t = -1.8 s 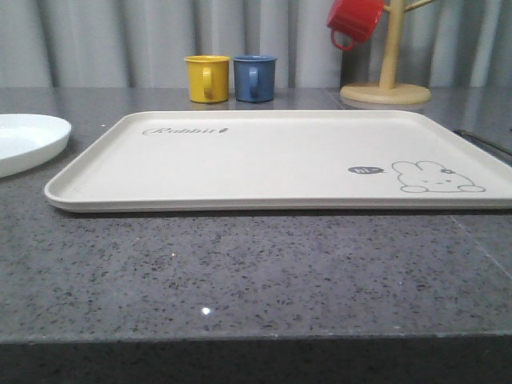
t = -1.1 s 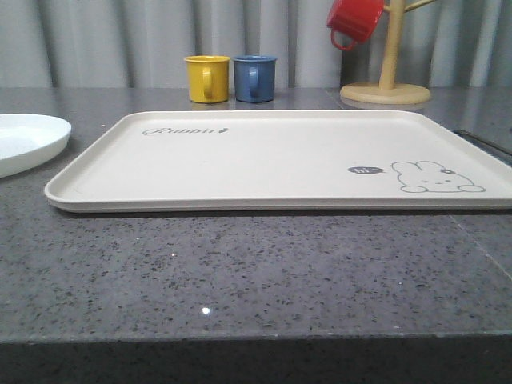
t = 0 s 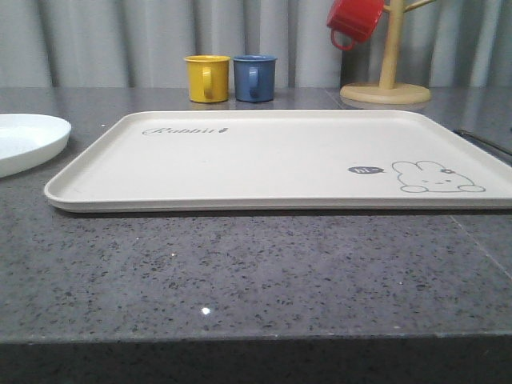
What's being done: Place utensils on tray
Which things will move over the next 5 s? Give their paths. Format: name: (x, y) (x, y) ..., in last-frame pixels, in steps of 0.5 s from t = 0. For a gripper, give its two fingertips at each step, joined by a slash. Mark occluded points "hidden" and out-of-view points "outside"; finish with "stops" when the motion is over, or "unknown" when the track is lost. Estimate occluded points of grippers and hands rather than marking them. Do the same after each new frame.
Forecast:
white plate: (26, 143) (26, 143) (26, 143) (26, 143) (26, 143) (26, 143) (26, 143) (14, 130) (44, 41) (162, 93) (192, 148)
robot's left gripper: outside outside outside outside outside outside outside/(3, 167) outside (92, 8)/(93, 9) (230, 87)/(231, 88) (233, 139)/(244, 152)

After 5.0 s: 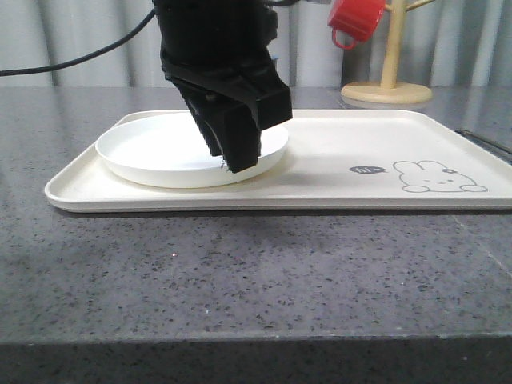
metal fork: (490, 144) (490, 144) (490, 144) (490, 144) (490, 144) (490, 144) (490, 144) (490, 144) (490, 144) (492, 120) (494, 95)
robot's left gripper: (233, 139)/(245, 153) (228, 43)/(243, 53) outside outside outside outside stops
robot's right gripper: outside outside outside outside outside outside outside outside outside (506, 156)/outside outside

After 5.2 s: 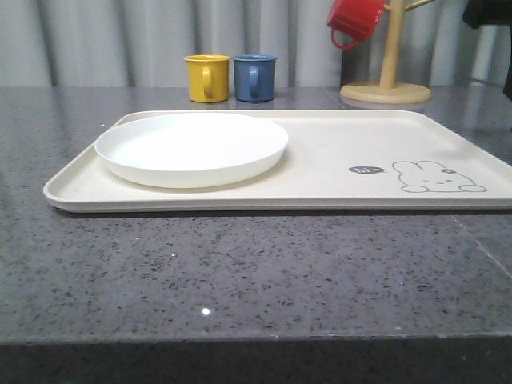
metal fork: (494, 85) (451, 73) (380, 124) (336, 158) stops
pair of metal chopsticks: hidden hidden hidden hidden hidden hidden hidden hidden hidden (493, 60) (401, 148)
robot's right gripper: outside (405, 80)/(411, 80) (335, 144)/(341, 145) (321, 145)/(342, 148) (384, 70)/(419, 73) outside outside outside outside outside (398, 142)/(414, 143)

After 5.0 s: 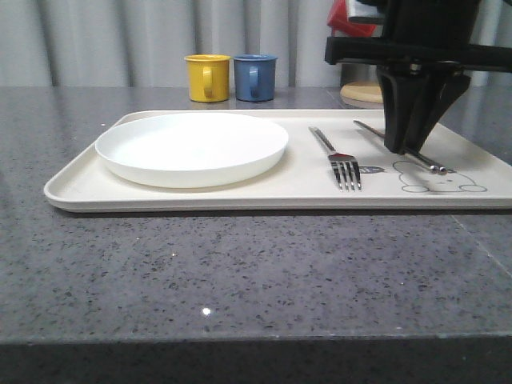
pair of metal chopsticks: (401, 148) (393, 160) stops
metal spoon: hidden hidden hidden hidden hidden hidden hidden hidden (496, 75) (468, 137) (459, 157)
robot's right gripper: (398, 142)/(414, 143) (389, 155)/(404, 156) (407, 119)/(444, 119) outside outside outside outside outside outside (455, 128)/(462, 129) (449, 147)/(456, 148)

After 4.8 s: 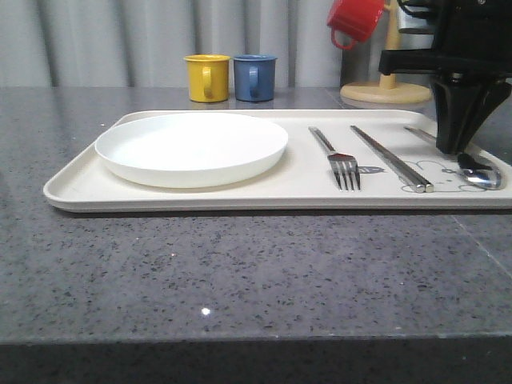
robot's right gripper: (450, 146)/(457, 147) (432, 131)/(461, 133) outside outside outside outside outside outside stops

